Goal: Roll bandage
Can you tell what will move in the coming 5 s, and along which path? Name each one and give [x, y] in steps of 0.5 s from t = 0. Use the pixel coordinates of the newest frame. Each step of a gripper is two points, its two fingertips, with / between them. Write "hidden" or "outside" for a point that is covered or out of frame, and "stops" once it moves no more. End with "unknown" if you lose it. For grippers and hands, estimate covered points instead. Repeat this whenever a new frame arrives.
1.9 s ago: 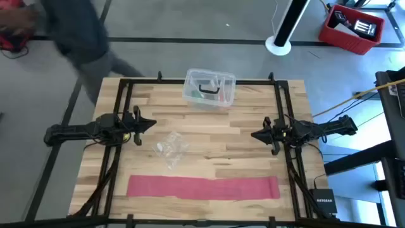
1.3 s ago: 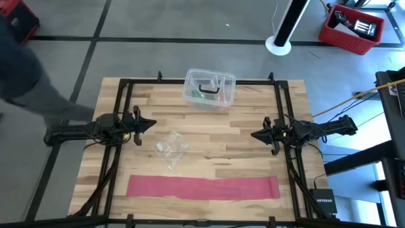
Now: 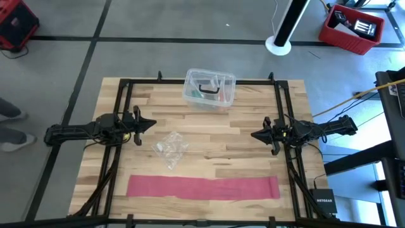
robot's left gripper: [157, 123]/[157, 123] [157, 123]/[157, 123] [157, 123]/[157, 123] [157, 123]/[157, 123] [151, 116]/[151, 116] [165, 123]/[165, 123] [182, 133]/[182, 133] stops
robot's right gripper: [251, 136]/[251, 135] [251, 136]/[251, 135] [251, 136]/[251, 135] [251, 133]/[251, 133] [255, 120]/[255, 120] [248, 131]/[248, 130] [247, 179]/[247, 174] [273, 207]/[273, 199] [279, 202]/[280, 195] [278, 199]/[281, 192] [278, 191]/[281, 185]

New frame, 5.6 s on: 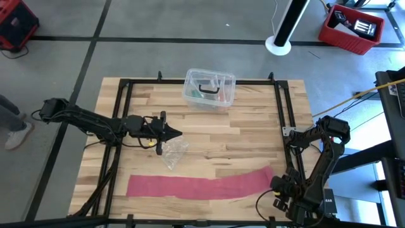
pink bandage: [203, 186] [203, 185] [202, 185] [201, 185] [201, 185] [199, 185] [196, 185] [196, 179] [196, 172] [187, 177] [187, 175]
robot's left gripper: [183, 135]/[183, 135] [183, 135]/[183, 135] [183, 135]/[183, 135] [183, 135]/[183, 135] [183, 135]/[183, 135] [183, 135]/[183, 135] [184, 131]/[184, 131] [187, 126]/[187, 126] [187, 118]/[187, 124] [193, 123]/[193, 129] [199, 129]/[199, 136]
robot's right gripper: [277, 189]/[279, 182] [273, 189]/[276, 182] [272, 188]/[275, 181] [270, 188]/[274, 181] [269, 186]/[272, 179] [265, 179]/[265, 179] [255, 178]/[256, 178] [239, 151]/[239, 151] [239, 120]/[239, 120] [225, 140]/[225, 140] [221, 135]/[221, 135]

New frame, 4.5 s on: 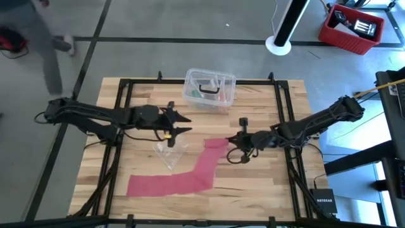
pink bandage: [187, 177] [187, 175] [187, 175] [187, 175] [187, 175] [187, 175] [186, 174] [186, 174] [185, 170] [187, 164] [186, 159]
robot's left gripper: [193, 123]/[193, 129] [199, 129]/[199, 136] [199, 131]/[199, 137] [199, 129]/[199, 136] [198, 129]/[198, 136] [198, 132]/[198, 139] [198, 134]/[198, 140] [197, 134]/[197, 135] [192, 124]/[192, 124] [191, 109]/[191, 110] [191, 109]/[191, 110]
robot's right gripper: [225, 140]/[225, 140] [221, 135]/[221, 135] [220, 136]/[220, 135] [220, 134]/[220, 134] [220, 134]/[220, 134] [218, 135]/[218, 135] [215, 136]/[215, 136] [219, 133]/[220, 128] [235, 139]/[236, 130] [216, 146]/[218, 137] [208, 148]/[209, 140]

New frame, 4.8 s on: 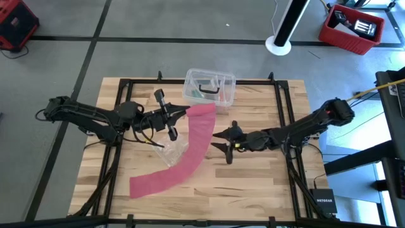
pink bandage: [186, 160] [187, 158] [189, 154] [205, 135] [204, 140] [204, 141] [204, 140] [205, 139] [207, 145] [210, 151] [210, 145]
robot's left gripper: [191, 109]/[191, 110] [191, 109]/[191, 110] [188, 103]/[188, 104] [188, 95]/[188, 96] [196, 103]/[196, 103] [197, 105]/[197, 106] [197, 104]/[197, 105] [198, 100]/[198, 100] [198, 110]/[198, 110] [205, 130]/[205, 131] [203, 151]/[203, 151]
robot's right gripper: [210, 145]/[212, 137] [204, 143]/[205, 135] [210, 136]/[211, 136] [227, 130]/[227, 129] [228, 148]/[228, 138] [216, 137]/[219, 127] [210, 141]/[210, 136] [213, 156]/[213, 155] [218, 160]/[218, 160] [214, 137]/[214, 137] [211, 107]/[211, 107]

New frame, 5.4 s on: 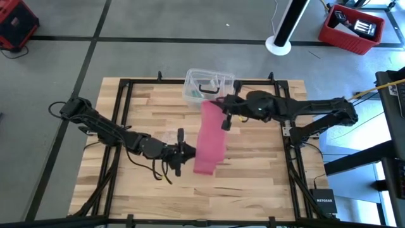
pink bandage: [211, 138] [210, 146] [213, 146] [216, 146] [213, 154] [207, 160] [210, 155] [212, 155] [217, 157] [216, 158] [213, 161]
robot's left gripper: [202, 155]/[202, 155] [203, 153]/[203, 153] [204, 153]/[204, 153] [204, 151]/[204, 151] [205, 155]/[205, 156] [207, 145]/[207, 146] [208, 142]/[208, 142] [208, 140]/[208, 141] [206, 146]/[206, 147] stops
robot's right gripper: [211, 101]/[211, 100] [212, 123]/[215, 115] [214, 129]/[216, 118] [235, 136]/[236, 125] [233, 123]/[237, 112] [234, 163]/[235, 152] [220, 158]/[222, 148] [216, 162]/[216, 160] [227, 148]/[227, 148] [229, 168]/[229, 166] [233, 169]/[234, 158]

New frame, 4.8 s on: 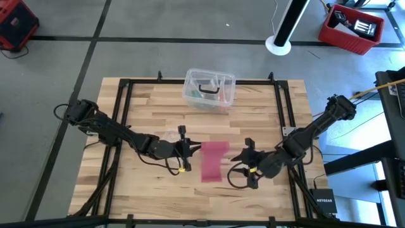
pink bandage: [213, 160] [213, 162] [214, 163] [215, 157] [221, 134] [218, 145] [224, 139] [221, 124] [217, 138] stops
robot's left gripper: [204, 144]/[205, 145] [205, 144]/[205, 145] [205, 144]/[205, 145] [205, 145]/[205, 145] [201, 164]/[201, 165] [200, 178]/[200, 179] [199, 165]/[199, 166] [204, 138]/[204, 138] [209, 133]/[209, 134] [209, 137]/[209, 138] [209, 137]/[209, 138]
robot's right gripper: [232, 170]/[232, 161] [228, 167]/[230, 157] [217, 170]/[217, 163] [221, 171]/[221, 171] [236, 104]/[236, 104] [232, 102]/[232, 101] [236, 107]/[240, 98] [241, 108]/[244, 96] [242, 142]/[242, 129] [231, 155]/[232, 140] [220, 158]/[220, 144]

